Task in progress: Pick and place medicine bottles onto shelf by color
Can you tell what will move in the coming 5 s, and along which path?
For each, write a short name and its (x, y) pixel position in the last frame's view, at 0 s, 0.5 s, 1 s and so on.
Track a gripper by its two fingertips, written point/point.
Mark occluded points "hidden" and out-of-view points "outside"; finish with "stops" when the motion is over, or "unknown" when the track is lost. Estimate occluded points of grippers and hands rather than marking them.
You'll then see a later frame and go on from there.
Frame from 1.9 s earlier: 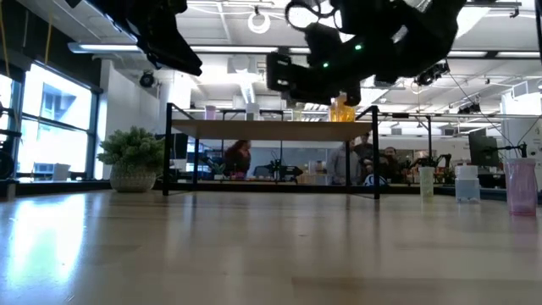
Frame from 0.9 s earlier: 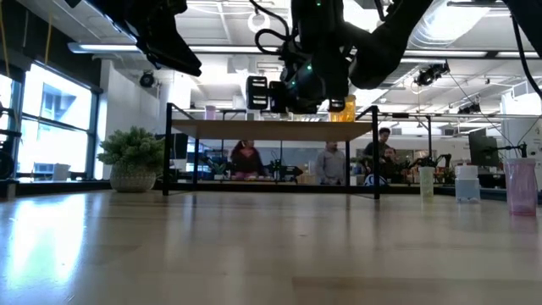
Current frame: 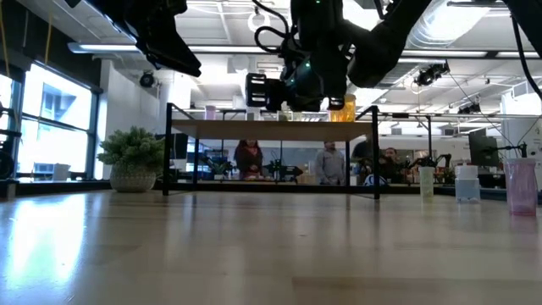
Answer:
robot's right gripper: (272, 105)/(288, 106) (270, 102)/(291, 103) (267, 88)/(287, 89) (266, 72)/(287, 69) (279, 54)/(299, 47) (311, 26)/(328, 15) (352, 7)/outside outside (333, 11)/(343, 16) (302, 38)/(305, 48) (285, 69)/(288, 75)

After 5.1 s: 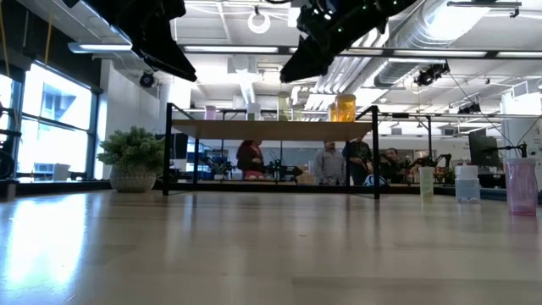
yellow-green medicine bottle: (284, 107) (284, 107) (284, 107) (284, 107) (285, 107) (289, 102) (302, 91) (298, 103) (298, 112) stops
robot's right gripper: (281, 74)/(285, 80) (277, 91)/(281, 96) (278, 92)/(283, 98) (276, 97)/(281, 102) (277, 98)/(281, 101) (284, 82)/(286, 84) (296, 80)/(299, 82) (293, 95)/(296, 97) (292, 105)/(296, 106) (292, 105)/(297, 107) (292, 95)/(298, 97)

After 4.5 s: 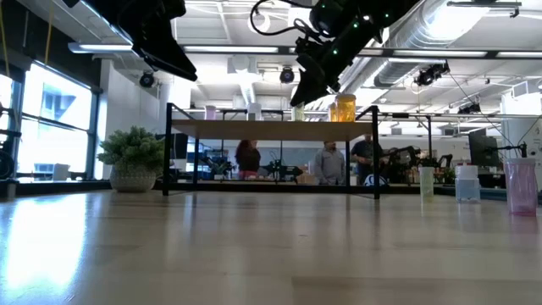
robot's right gripper: (292, 105)/(297, 107) (292, 95)/(298, 97) (311, 74)/(316, 78) (354, 74)/(359, 78) (394, 109)/(399, 110) (423, 107)/(430, 110) (440, 114)/(452, 119) (453, 119)/(469, 124) (452, 124)/(476, 130) (457, 139)/(481, 140) (454, 145)/(476, 146)

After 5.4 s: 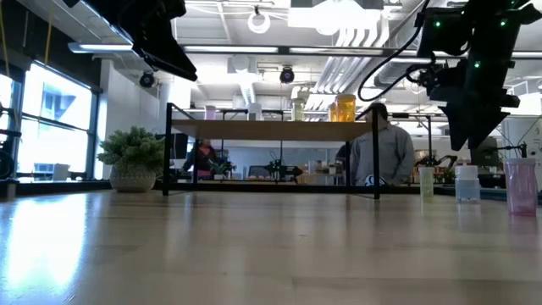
clear bottle with white cap: (467, 184) (467, 184) (467, 184) (467, 184) (467, 184) (452, 175) (401, 144) (339, 110) (307, 92) (275, 74) (261, 70)
robot's left gripper: (197, 78)/(196, 73) (197, 79)/(196, 73) (197, 79)/(196, 73) (197, 79)/(196, 73) (197, 79)/(196, 73) (196, 79)/(196, 73) (196, 79)/(196, 72) (190, 86)/(189, 80) (185, 97)/(183, 91) (190, 98)/(192, 94) (190, 98)/(193, 93)
robot's right gripper: (455, 151)/(471, 150) (453, 159)/(468, 157) (458, 173)/(474, 167) (458, 182)/(472, 174) (463, 179)/(470, 175) (448, 170)/(455, 167) (401, 136)/(409, 137) (330, 100)/(336, 105) (276, 71)/(282, 75) (259, 63)/(267, 67) (262, 57)/(270, 61)

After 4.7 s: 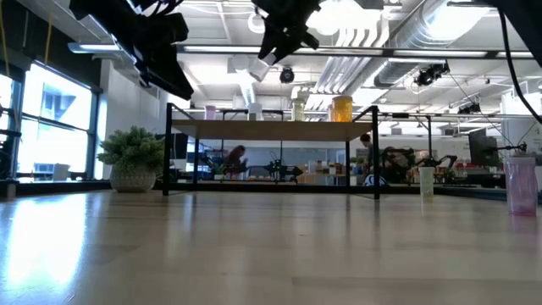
clear bottle with white cap: (262, 67) (261, 72) (261, 77) (260, 81) (257, 94) (255, 92) (254, 91) (253, 88) (252, 86) (256, 103) (256, 109)
robot's left gripper: (190, 98)/(192, 94) (189, 100)/(191, 95) (187, 101)/(189, 97) (187, 101)/(190, 96) (218, 83)/(222, 81) (233, 99)/(239, 99) (236, 94)/(243, 95) (238, 93)/(244, 94) (230, 91)/(236, 92) (218, 73)/(223, 71) (217, 72)/(222, 69)
robot's right gripper: (262, 58)/(269, 63) (255, 50)/(262, 55) (259, 34)/(267, 40) (259, 73)/(267, 78) (257, 86)/(264, 89) (254, 82)/(261, 86) (253, 81)/(259, 85) (247, 77)/(254, 81) (247, 77)/(255, 81) (251, 98)/(259, 101) (251, 105)/(258, 107)

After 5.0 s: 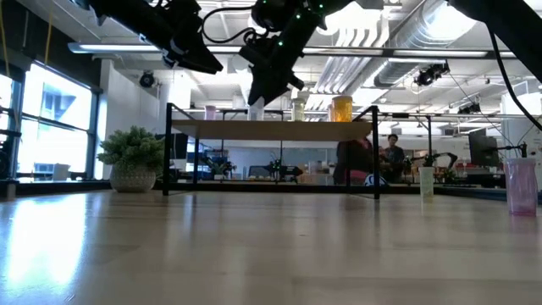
robot's right gripper: (251, 105)/(258, 107) (248, 105)/(259, 109) (247, 102)/(258, 106) (256, 67)/(267, 74) (287, 58)/(292, 65) (304, 98)/(308, 99) (345, 101)/(351, 98) (405, 77)/(418, 82) (470, 102)/(486, 109) (525, 131)/(537, 140) outside

